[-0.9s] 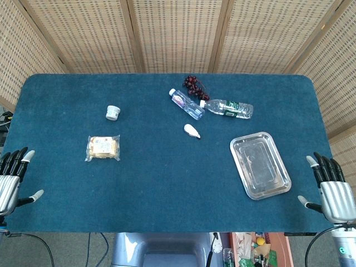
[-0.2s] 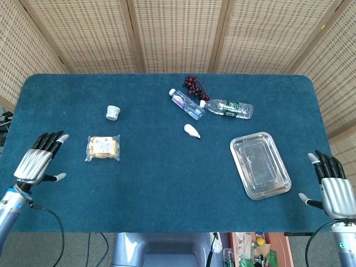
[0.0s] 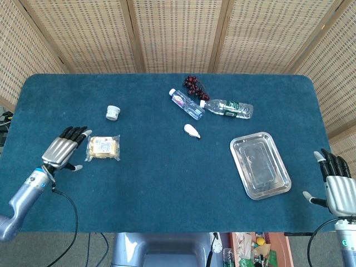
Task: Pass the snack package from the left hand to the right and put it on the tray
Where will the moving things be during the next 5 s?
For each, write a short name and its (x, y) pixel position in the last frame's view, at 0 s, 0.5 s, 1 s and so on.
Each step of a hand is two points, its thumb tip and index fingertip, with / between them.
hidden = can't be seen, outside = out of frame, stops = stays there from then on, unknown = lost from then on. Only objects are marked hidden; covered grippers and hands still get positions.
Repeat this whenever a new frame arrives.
clear snack package: (103, 148) (104, 149) (113, 149) (162, 161) (181, 171) (181, 171) (181, 171) (181, 169) (184, 163) (199, 156) (245, 149)
left robot hand: (82, 166)/(91, 131) (90, 163)/(102, 135) (102, 160)/(113, 133) (147, 169)/(168, 143) (152, 167)/(171, 133) (84, 150)/(81, 108) (66, 162)/(57, 121) (56, 169)/(44, 129) (57, 170)/(46, 129) (59, 171)/(48, 130) (62, 172)/(53, 132)
right robot hand: (304, 192)/(314, 152) (304, 192)/(314, 152) (305, 192)/(315, 152) (306, 191)/(317, 152) (298, 190)/(304, 151) (254, 183)/(240, 148) (197, 181)/(182, 168) (165, 178)/(151, 175) (174, 175)/(164, 167) (191, 169)/(181, 159) (237, 163)/(225, 149)

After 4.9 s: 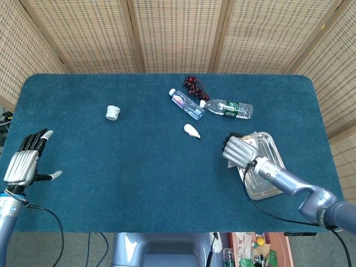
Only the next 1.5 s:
clear snack package: (244, 149) (250, 151) (254, 154) (254, 154)
left robot hand: (61, 172)/(52, 131) (63, 173)/(54, 133) (64, 175)/(56, 135) (63, 179)/(56, 139)
right robot hand: (235, 161)/(224, 149) (245, 167)/(230, 149) (256, 176)/(240, 149) (271, 190)/(263, 149)

